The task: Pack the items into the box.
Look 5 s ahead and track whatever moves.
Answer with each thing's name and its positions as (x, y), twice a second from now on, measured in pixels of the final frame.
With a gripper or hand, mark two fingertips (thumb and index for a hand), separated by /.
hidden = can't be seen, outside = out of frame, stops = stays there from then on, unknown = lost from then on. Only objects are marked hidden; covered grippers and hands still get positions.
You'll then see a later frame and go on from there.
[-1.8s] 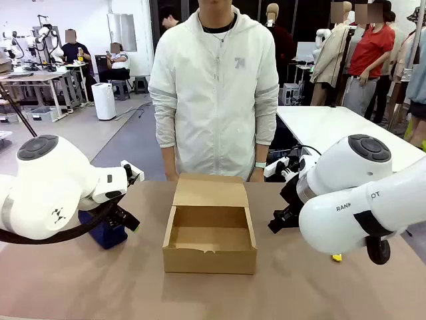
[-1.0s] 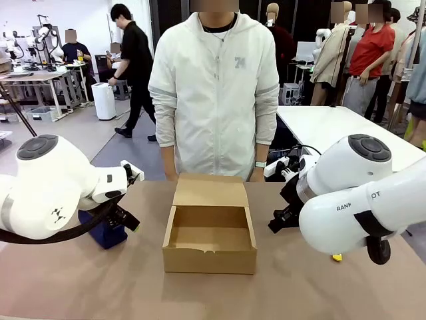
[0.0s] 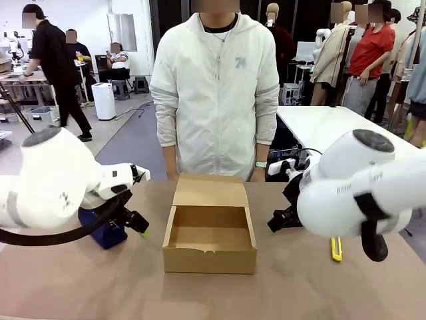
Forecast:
hand on the left: (180, 187)/(175, 194) (180, 187)/(175, 194) (180, 186)/(176, 193) (182, 183)/(178, 191) (176, 185)/(172, 192) (170, 187)/(165, 194) (167, 187)/(163, 194) (171, 186)/(166, 194) (179, 186)/(175, 193) (182, 185)/(178, 193) (182, 186)/(178, 193)
hand on the right: (250, 188)/(254, 195) (251, 187)/(255, 194) (248, 176)/(251, 182) (287, 175)/(295, 181) (305, 188)/(321, 200) (311, 198)/(331, 213) (310, 197)/(329, 212) (301, 188)/(315, 200) (278, 179)/(285, 185) (256, 187)/(260, 194) (255, 188)/(259, 195)
robot's left gripper: (146, 233)/(124, 224) (114, 158)/(100, 179) outside outside stops
robot's right gripper: (294, 220)/(270, 231) (318, 167)/(302, 144) (402, 167)/(403, 131) (414, 186)/(416, 150) (413, 182)/(414, 146) (413, 183)/(415, 147) (395, 194)/(384, 162) (356, 219)/(323, 206) (365, 221)/(331, 213) (361, 230)/(328, 227) (355, 241)/(325, 239)

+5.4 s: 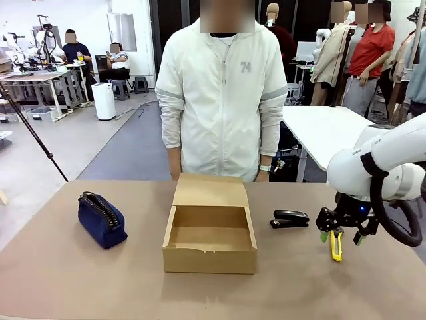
yellow utility knife: (337, 243) (337, 243) (337, 243) (337, 243) (337, 243) (337, 243) (346, 230) (360, 210) (313, 205) (251, 203) (218, 219)
robot's right gripper: (355, 244)/(324, 240) (359, 246)/(327, 236) (357, 250)/(324, 241) (350, 248)/(322, 239) (341, 248)/(328, 244) (339, 247)/(330, 245) (348, 222)/(339, 220) (368, 210)/(359, 209) (355, 208)/(346, 208) (256, 202)/(250, 205) (221, 221)/(220, 227)

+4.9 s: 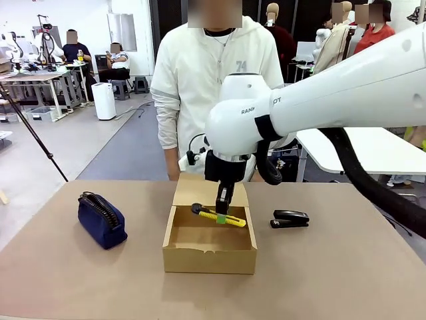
yellow utility knife: (218, 215) (214, 236) (211, 247) (211, 250) (210, 253) stops
hand on the left: (180, 187)/(176, 194) (180, 187)/(176, 194) (180, 187)/(176, 194) (181, 186)/(177, 194) (181, 186)/(177, 193) (181, 186)/(177, 193) (181, 186)/(177, 193) (183, 183)/(179, 191) (169, 175)/(160, 182) (140, 169)/(122, 178) (132, 177)/(110, 190)
hand on the right: (250, 189)/(254, 196) (250, 189)/(254, 196) (249, 189)/(253, 196) (249, 189)/(253, 196) (249, 189)/(253, 196) (249, 188)/(253, 196) (248, 188)/(252, 195) (245, 188)/(249, 196) (242, 188)/(246, 196) (239, 187)/(243, 194) (237, 184)/(241, 192)
robot's right gripper: (222, 218)/(220, 223) (218, 239)/(217, 244) (214, 251)/(212, 258) (218, 239)/(212, 256) (238, 207)/(224, 220) (301, 176)/(280, 167) (376, 185)/(371, 151) (384, 192)/(389, 155) stops

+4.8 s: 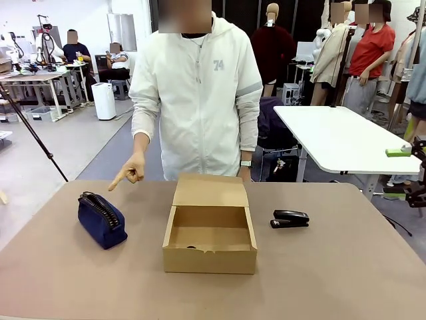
hand on the left: (132, 177)/(109, 190) (132, 176)/(110, 190) (132, 176)/(111, 191) (132, 176)/(111, 191) (132, 175)/(112, 191) (134, 173)/(117, 187) (155, 172)/(153, 179) (171, 183)/(169, 190) (180, 187)/(176, 194) stops
hand on the right: (237, 185)/(241, 193) (237, 183)/(241, 191) (237, 181)/(242, 190) (235, 181)/(240, 189) (234, 181)/(239, 190) (235, 182)/(239, 191) (237, 185)/(241, 193) (242, 188)/(246, 195) (248, 189)/(252, 197) stops
robot's left gripper: outside outside outside outside outside outside outside (80, 193)/(56, 204) (86, 197)/(59, 203) (100, 194)/(67, 199) (111, 197)/(80, 203)

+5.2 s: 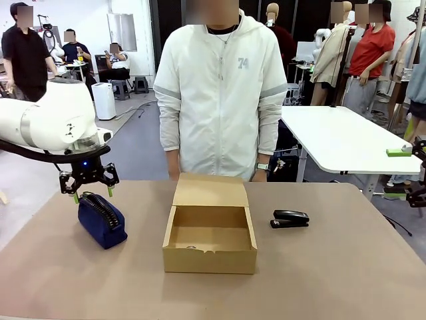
navy blue pencil case: (102, 221) (102, 221) (102, 221) (102, 221) (102, 221) (102, 222) (99, 218) (81, 200) (68, 185) (78, 182) (101, 179)
robot's left gripper: (110, 196)/(79, 202) (109, 194)/(78, 201) (105, 199)/(78, 212) (117, 195)/(93, 210) (116, 211)/(91, 225) (112, 215)/(94, 225) (105, 220)/(100, 223) (98, 219)/(96, 220) (62, 178)/(60, 179) (66, 183)/(64, 184) (115, 165)/(113, 165)

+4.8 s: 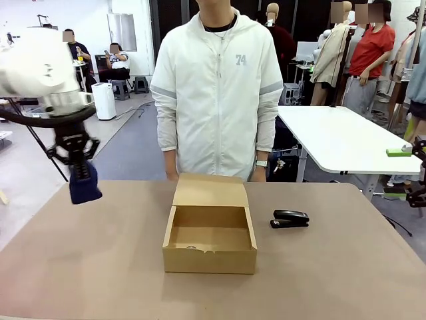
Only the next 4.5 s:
navy blue pencil case: (84, 180) (126, 178) (169, 176) (198, 171) (211, 196) (216, 216) (211, 227) (212, 233) stops
robot's left gripper: (84, 174)/(82, 175) (159, 166)/(157, 166) (192, 171)/(191, 170) (198, 174)/(198, 173) (213, 194)/(212, 193) (216, 218)/(216, 217) (209, 229)/(209, 228) (211, 229)/(210, 226) (213, 227)/(209, 216) (215, 216)/(210, 202)

